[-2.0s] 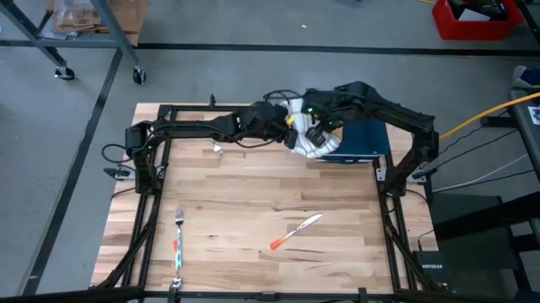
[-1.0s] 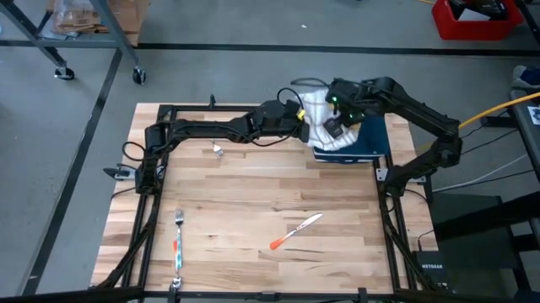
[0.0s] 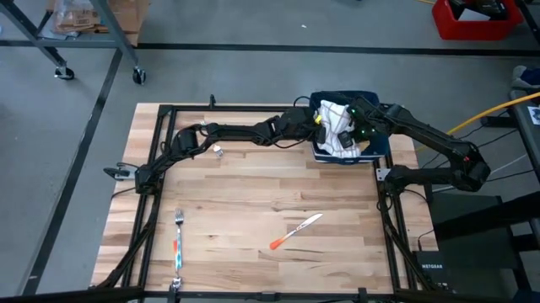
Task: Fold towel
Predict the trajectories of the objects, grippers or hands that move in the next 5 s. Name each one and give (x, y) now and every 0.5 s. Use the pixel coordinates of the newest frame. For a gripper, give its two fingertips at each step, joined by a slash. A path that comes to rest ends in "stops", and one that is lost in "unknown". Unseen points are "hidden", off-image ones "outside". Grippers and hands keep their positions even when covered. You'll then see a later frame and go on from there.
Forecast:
white checkered towel: (339, 129) (339, 130) (339, 129) (335, 133) (333, 133) (337, 133) (335, 134) (333, 136) (330, 137) (328, 137) (325, 138)
dark blue fabric basket: (348, 127) (348, 128) (347, 127) (343, 131) (343, 131) (343, 131) (343, 131) (342, 132) (340, 132) stops
robot's left gripper: (335, 134)/(335, 134) (328, 138)/(328, 138) (323, 133)/(327, 135) (319, 126)/(321, 127) (319, 121)/(320, 122) (332, 132)/(332, 132) (320, 145)/(320, 145) (319, 145)/(320, 145) (320, 150)/(320, 151) (323, 153)/(323, 154) (323, 191)/(323, 192)
robot's right gripper: (353, 137)/(354, 137) (354, 141)/(355, 141) (354, 140)/(360, 138) (359, 149)/(366, 146) (359, 155)/(367, 152) (363, 137)/(371, 135) (348, 130)/(356, 129) (330, 139)/(337, 138) (326, 147)/(334, 146) (321, 127)/(328, 126) (313, 129)/(320, 128)

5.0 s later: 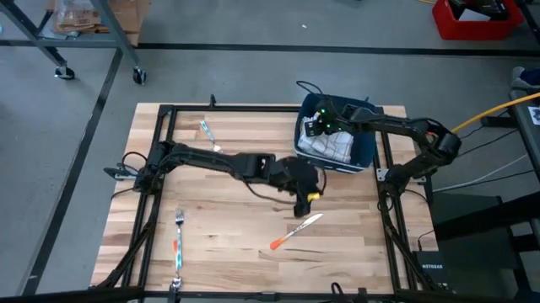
white checkered towel: (325, 138) (321, 137) (320, 137) (319, 138) (317, 138) (316, 138) (316, 139) (316, 140) (315, 139) (310, 138) (306, 137)
dark blue fabric basket: (336, 133) (331, 132) (330, 132) (329, 132) (327, 133) (326, 133) (326, 133) (326, 133) (323, 132) (318, 131) (312, 130)
robot's left gripper: (323, 191)/(323, 192) (312, 212)/(312, 212) (308, 214)/(308, 215) (308, 215)/(308, 215) (308, 215)/(308, 215) (308, 215)/(308, 215) (308, 213)/(308, 213) (308, 212)/(308, 212) (297, 203)/(297, 203) (281, 184)/(281, 184) (274, 186)/(275, 186)
robot's right gripper: (313, 129)/(320, 128) (310, 128)/(317, 127) (310, 128)/(316, 127) (302, 146)/(308, 143) (299, 149)/(306, 146) (309, 141)/(316, 138) (321, 154)/(327, 151) (322, 158)/(329, 155) (314, 137)/(321, 134) (300, 139)/(307, 136) (287, 142)/(294, 138)

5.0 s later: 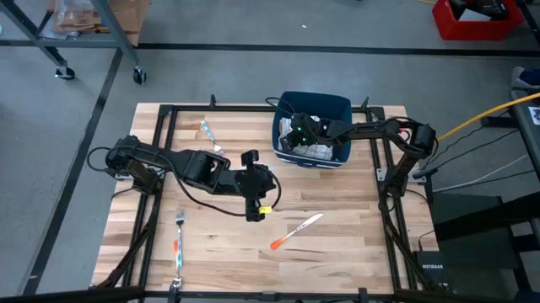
robot's left gripper: (274, 186)/(275, 186) (271, 175)/(271, 175) (248, 150)/(248, 151) (216, 131)/(217, 131) (205, 137)/(205, 138) (204, 147)/(205, 147) (219, 170)/(219, 170) (223, 178)/(223, 178) (221, 180)/(221, 180) stops
robot's right gripper: (287, 142)/(294, 138) (286, 127)/(292, 123) (295, 113)/(299, 107) (328, 97)/(330, 90) (351, 118)/(356, 111) (360, 139)/(364, 132) (332, 160)/(332, 154) (326, 164)/(326, 159) stops

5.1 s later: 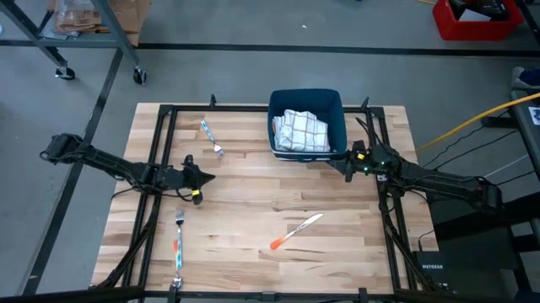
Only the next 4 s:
robot's left gripper: (216, 178)/(216, 178) (216, 175)/(216, 176) (212, 168)/(212, 168) stops

